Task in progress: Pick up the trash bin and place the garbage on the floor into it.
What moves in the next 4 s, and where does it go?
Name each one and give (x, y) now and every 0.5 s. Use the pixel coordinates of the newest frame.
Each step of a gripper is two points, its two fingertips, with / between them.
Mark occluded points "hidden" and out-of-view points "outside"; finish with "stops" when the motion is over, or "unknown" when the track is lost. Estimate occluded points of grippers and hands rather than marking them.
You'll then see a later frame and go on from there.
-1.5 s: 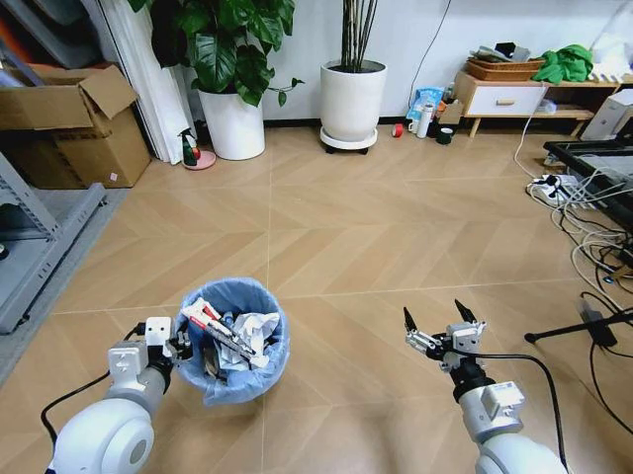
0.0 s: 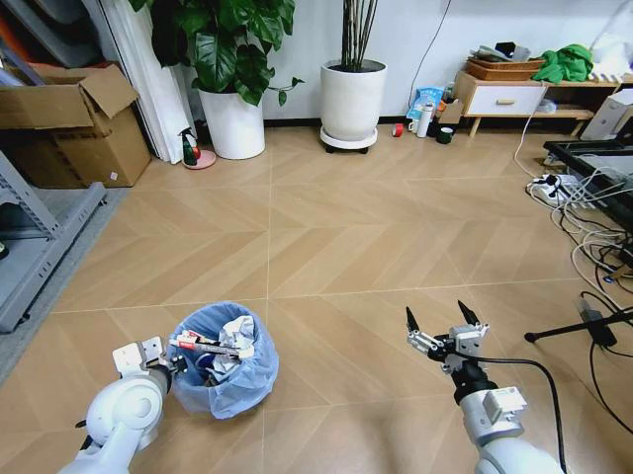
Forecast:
robot's left gripper: (179, 359)/(179, 359) (181, 359)/(184, 358) (172, 360)/(193, 351) (135, 353)/(177, 339) (134, 303)/(183, 298) (164, 329)/(215, 329) stops
robot's right gripper: (455, 303)/(410, 309) (456, 302)/(412, 308) (459, 300)/(414, 306) (466, 295)/(420, 301) (477, 293)/(431, 299) (489, 280)/(438, 287) (490, 283)/(438, 290) stops

